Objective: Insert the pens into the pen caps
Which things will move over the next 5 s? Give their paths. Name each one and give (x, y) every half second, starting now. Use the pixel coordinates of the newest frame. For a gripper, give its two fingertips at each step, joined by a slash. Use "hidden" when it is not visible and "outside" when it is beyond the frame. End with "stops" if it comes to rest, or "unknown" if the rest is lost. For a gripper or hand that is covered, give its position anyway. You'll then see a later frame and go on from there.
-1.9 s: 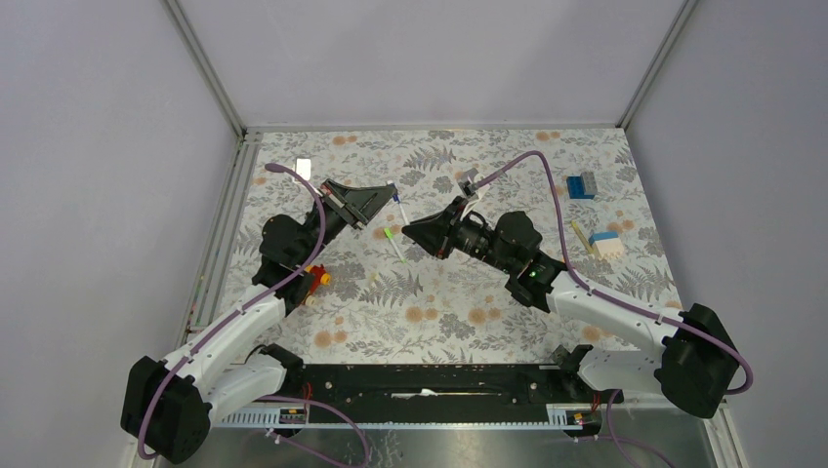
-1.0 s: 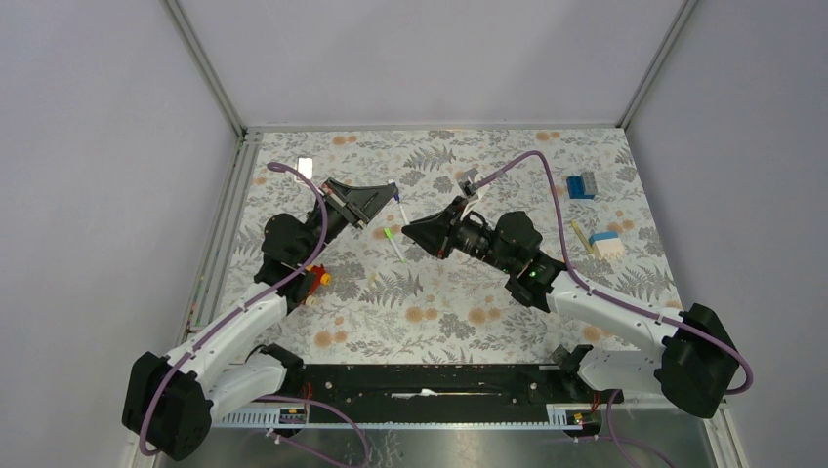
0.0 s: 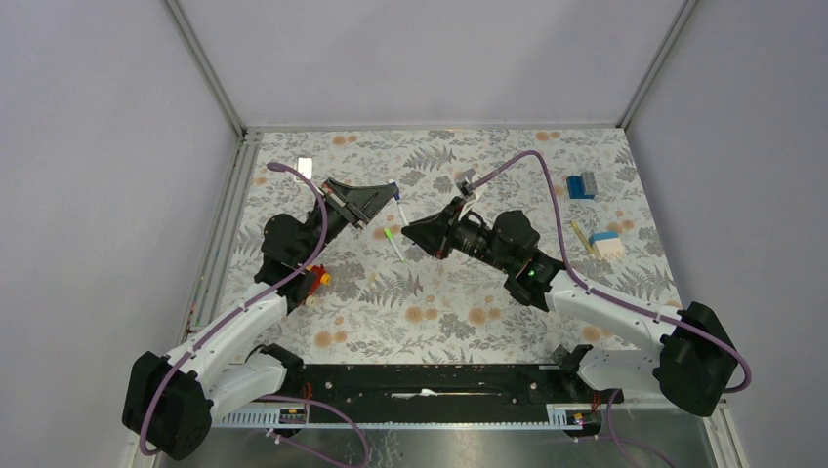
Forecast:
robot's right gripper: (402, 228)/(404, 226) (403, 227)/(405, 225) (403, 227)/(405, 225) (401, 223)/(403, 221) (397, 221)/(399, 219) (396, 217)/(398, 216) (392, 219)/(394, 218) stops

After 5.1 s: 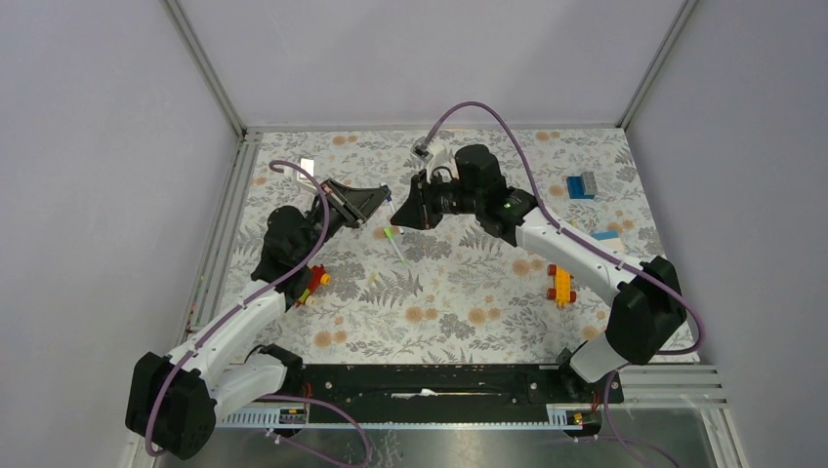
white pen with blue tip: (396, 216) (396, 217) (396, 216) (397, 217) (415, 211) (426, 216) (422, 231) (420, 240) stops
blue pen cap: (388, 197) (388, 199) (391, 203) (392, 204) (410, 197) (422, 201) (421, 216) (418, 225) stops
robot's left gripper: (389, 192)/(390, 191) (388, 196)/(390, 196) (392, 202)/(394, 201) (391, 203)/(393, 201) (395, 222)/(412, 210) (359, 221)/(387, 210) (319, 237)/(355, 229) (317, 256)/(354, 250) stops
robot's right gripper: (391, 219)/(393, 217) (392, 221)/(393, 220) (400, 223)/(402, 222) (400, 224)/(402, 223) (417, 206)/(419, 205) (426, 222)/(429, 222) (418, 238)/(421, 238) (420, 248)/(423, 249) (419, 241)/(440, 243) (506, 196)/(533, 202) (549, 218)/(575, 225)

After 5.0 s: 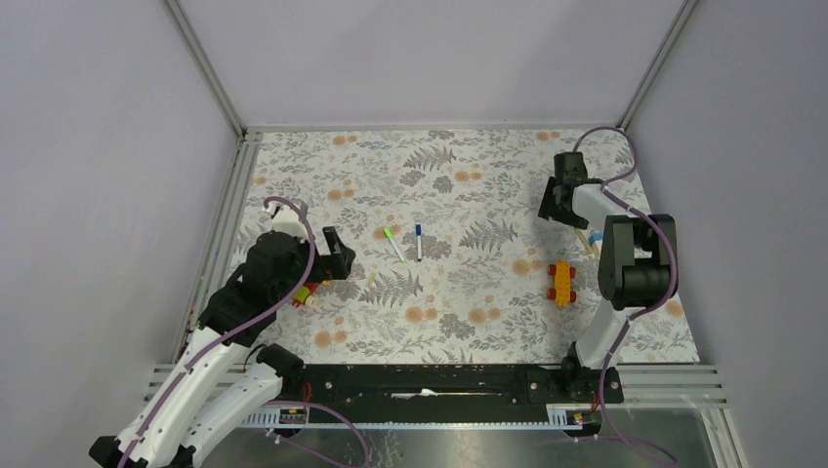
yellow pen: (582, 238) (582, 238) (548, 238) (514, 239) (493, 249) (481, 256) (481, 257) (481, 257) (480, 256) (469, 248) (448, 223)
robot's left gripper: (315, 253)/(353, 251) (316, 254)/(353, 252) (316, 254)/(354, 253) (317, 255)/(354, 253) (317, 255)/(355, 253) (318, 255)/(355, 254) (318, 255)/(355, 254) (318, 255)/(355, 254) (318, 256)/(356, 254) (323, 257)/(361, 256) (348, 234)/(381, 234)
robot's right gripper: (551, 219)/(576, 226) (568, 225)/(588, 230) (572, 227)/(575, 228) (518, 225)/(518, 225) (484, 246)/(485, 247) (476, 249)/(489, 250) (478, 265)/(485, 264) (481, 268)/(487, 267) (484, 268)/(486, 267) (473, 263)/(474, 263) (450, 236)/(451, 236)

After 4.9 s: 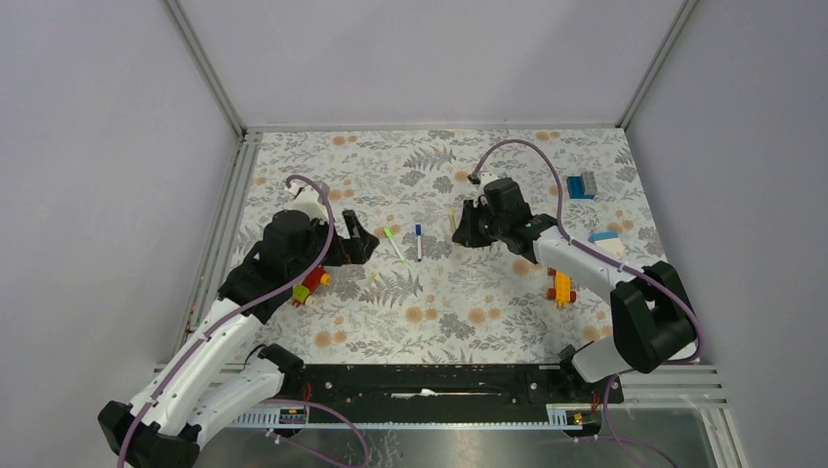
yellow pen: (453, 226) (430, 211) (412, 213) (402, 214) (398, 215) (395, 217) stops
robot's left gripper: (343, 239)/(377, 239) (362, 224)/(392, 225) (371, 218)/(397, 220) (387, 215)/(404, 216) (392, 216)/(404, 215) (398, 214)/(403, 214) (400, 217)/(401, 217) (396, 217)/(398, 217) (395, 216)/(396, 216) (394, 217)/(395, 216) (388, 219)/(393, 218)
robot's right gripper: (454, 238)/(456, 238) (431, 226)/(432, 225) (415, 230)/(416, 230) (404, 231)/(405, 230) (403, 235)/(403, 234) (401, 237)/(401, 236) (397, 243)/(403, 230) (393, 241)/(398, 232) (391, 242)/(393, 238) stops

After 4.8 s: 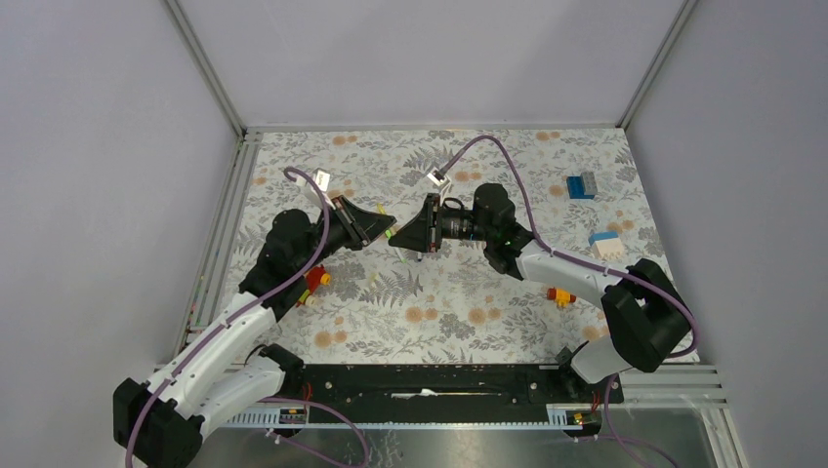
yellow pen: (386, 225) (398, 219) (420, 219) (426, 222) (429, 223) (431, 225) (431, 224) (431, 225) (432, 225) (435, 228) (437, 230)
robot's left gripper: (393, 218)/(394, 217) (376, 225)/(392, 221) (363, 253)/(386, 245) (368, 275)/(393, 267) (367, 280)/(396, 273) (374, 287)/(403, 281) (365, 281)/(395, 276) (358, 276)/(390, 271) (339, 256)/(371, 246) (340, 247)/(370, 237) (338, 246)/(369, 236)
robot's right gripper: (389, 241)/(389, 239) (399, 237)/(401, 236) (421, 235)/(424, 234) (426, 237)/(429, 236) (428, 239)/(431, 237) (431, 239)/(433, 237) (431, 238)/(434, 237) (432, 239)/(435, 237) (432, 239)/(435, 238) (436, 242)/(439, 240) (437, 245)/(440, 243)

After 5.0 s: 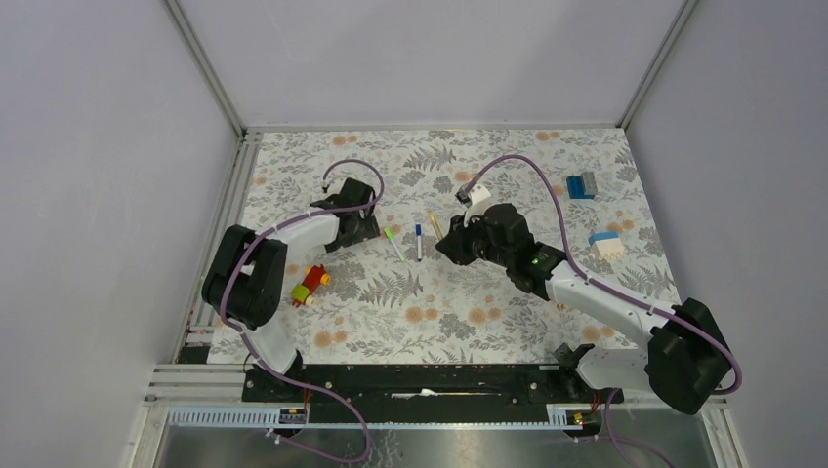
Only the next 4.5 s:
yellow pen: (437, 230) (445, 238) (450, 243) (450, 242) (446, 239) (447, 233) hidden hidden hidden (440, 242)
robot's left gripper: (337, 244)/(368, 234) (297, 206)/(322, 188) (298, 197)/(321, 180) (278, 159)/(306, 139) (288, 171)/(318, 154) (308, 168)/(340, 154) (324, 167)/(360, 159) stops
robot's right gripper: (437, 245)/(440, 244) (443, 253)/(446, 252) (449, 259)/(452, 258) (448, 258)/(451, 256) (444, 256)/(447, 255) (444, 246)/(447, 245) (435, 242)/(438, 242) (422, 245)/(441, 247) (415, 228)/(446, 227) (419, 211)/(451, 206)

